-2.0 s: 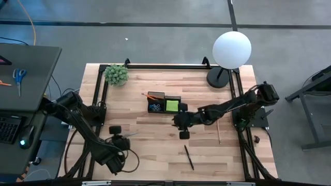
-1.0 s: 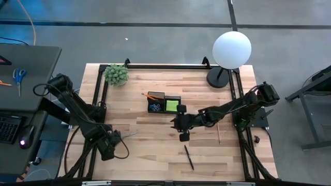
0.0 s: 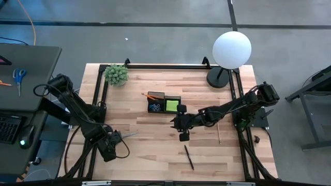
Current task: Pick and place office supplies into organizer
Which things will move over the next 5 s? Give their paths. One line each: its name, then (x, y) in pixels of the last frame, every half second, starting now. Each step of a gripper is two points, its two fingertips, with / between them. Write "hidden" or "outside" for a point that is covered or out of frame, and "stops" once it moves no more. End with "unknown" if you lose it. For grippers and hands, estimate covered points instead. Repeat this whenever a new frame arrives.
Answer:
black-handled scissors: (125, 137) (125, 137) (125, 137) (126, 139) (128, 137) (134, 135) (139, 132) (139, 131) (138, 133) (139, 132) (139, 130)
robot's left gripper: (113, 146)/(114, 151) (112, 145)/(113, 151) (113, 145)/(113, 149) (113, 146)/(113, 147) (113, 137)/(112, 137) (119, 130)/(119, 130) (125, 124)/(125, 124) (126, 124)/(126, 124) stops
robot's right gripper: (170, 127)/(170, 122) (170, 127)/(170, 122) (170, 127)/(170, 123) (169, 129)/(169, 124) (163, 126)/(164, 122) (153, 129)/(154, 125) (145, 132)/(145, 128) (140, 130)/(140, 125) (140, 129)/(140, 124) (139, 134)/(139, 128) (139, 135)/(139, 129)

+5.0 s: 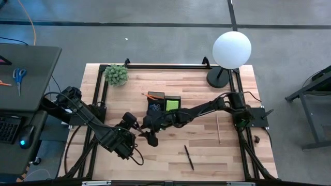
black-handled scissors: (139, 130) (141, 127) (141, 118) (142, 99) (146, 86) (146, 84) (147, 87) (149, 89) (149, 92) (150, 95) (150, 96)
robot's left gripper: (128, 125)/(128, 125) (129, 127)/(129, 127) (132, 130)/(130, 133) (138, 137)/(137, 142) (137, 143)/(137, 143) (138, 134)/(138, 134) (139, 125)/(139, 127) stops
robot's right gripper: (139, 135)/(139, 129) (139, 130)/(139, 129) (142, 123)/(142, 123) (143, 103)/(143, 103) (143, 86)/(143, 86) (147, 87)/(147, 87) (146, 88)/(146, 88) (149, 89)/(149, 89) (150, 92)/(150, 92) (149, 99)/(152, 94) (162, 120)/(164, 116)

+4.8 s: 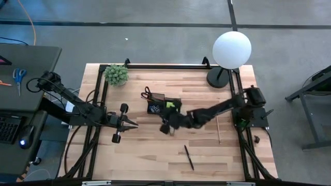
black pen: (189, 158) (189, 158) hidden hidden hidden hidden hidden hidden hidden (176, 139) (161, 112)
robot's left gripper: (138, 126)/(138, 128) (138, 126)/(138, 127) (138, 126)/(138, 128) (138, 126)/(138, 128) (138, 126)/(138, 128) (139, 127)/(139, 129) (143, 131)/(143, 133) (147, 136)/(146, 137) stops
robot's right gripper: (153, 108)/(155, 104) (174, 137)/(175, 133) (188, 151)/(188, 148) (191, 156)/(189, 154) (190, 161)/(188, 158) (191, 161)/(189, 159) (191, 162)/(189, 159) (190, 162)/(187, 160) (186, 160)/(185, 159) (177, 146)/(176, 146) (164, 122)/(164, 122)

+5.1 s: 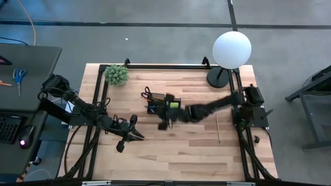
black pen: (157, 103) (152, 96) (152, 94) (154, 96) stops
robot's right gripper: (158, 115)/(159, 114) (148, 93)/(148, 92) (148, 91)/(149, 89) (150, 97)/(151, 94) (174, 100)/(175, 97) (199, 114)/(200, 112) (211, 123)/(212, 121) (218, 132)/(219, 130) (218, 136)/(220, 135) (219, 135)/(221, 133) (218, 138)/(220, 136)

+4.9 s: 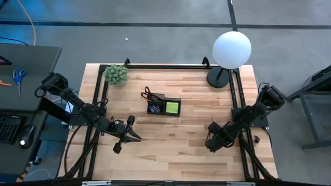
light wooden pencil: (216, 128) (201, 133) (189, 136) (186, 137) (185, 137) (184, 137) (188, 130) (190, 126) stops
robot's left gripper: (141, 140)/(141, 141) (141, 140)/(141, 141) (141, 140)/(141, 141) (141, 140)/(141, 142) (158, 152)/(157, 154) (159, 154)/(159, 155) (167, 148)/(165, 153) (179, 138)/(178, 142) (176, 146)/(175, 148) (165, 155)/(165, 155) (161, 159)/(161, 160)
robot's right gripper: (219, 138)/(221, 136) (212, 140)/(213, 140) (197, 143)/(197, 143) (192, 142)/(192, 142) (192, 143)/(192, 143) (193, 143)/(193, 143) (191, 138)/(191, 138) (200, 132)/(200, 132) (205, 122)/(205, 122) (203, 128)/(204, 127) (201, 131)/(202, 127)

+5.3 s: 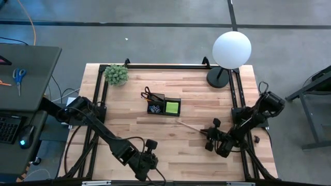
light wooden pencil: (191, 127) (185, 133) (174, 134) (171, 135) (170, 136) (170, 137) (171, 139) (168, 143) (164, 145) (158, 145) (152, 144)
robot's left gripper: (158, 162)/(158, 162) (161, 156)/(161, 156) (167, 149)/(166, 152) (169, 135)/(167, 142) (172, 129)/(171, 136) (171, 134)/(171, 135) (171, 137)/(171, 137) (171, 144)/(171, 144) (164, 143)/(164, 143) (159, 144)/(159, 144) (157, 147)/(157, 147)
robot's right gripper: (200, 132)/(200, 130) (199, 136)/(199, 136) (187, 140)/(187, 140) (183, 140)/(183, 139) (182, 141)/(182, 140) (182, 141)/(182, 140) (182, 141)/(183, 140) (186, 143)/(186, 140) (188, 142)/(188, 137) (170, 146)/(170, 140) (160, 154)/(158, 144)

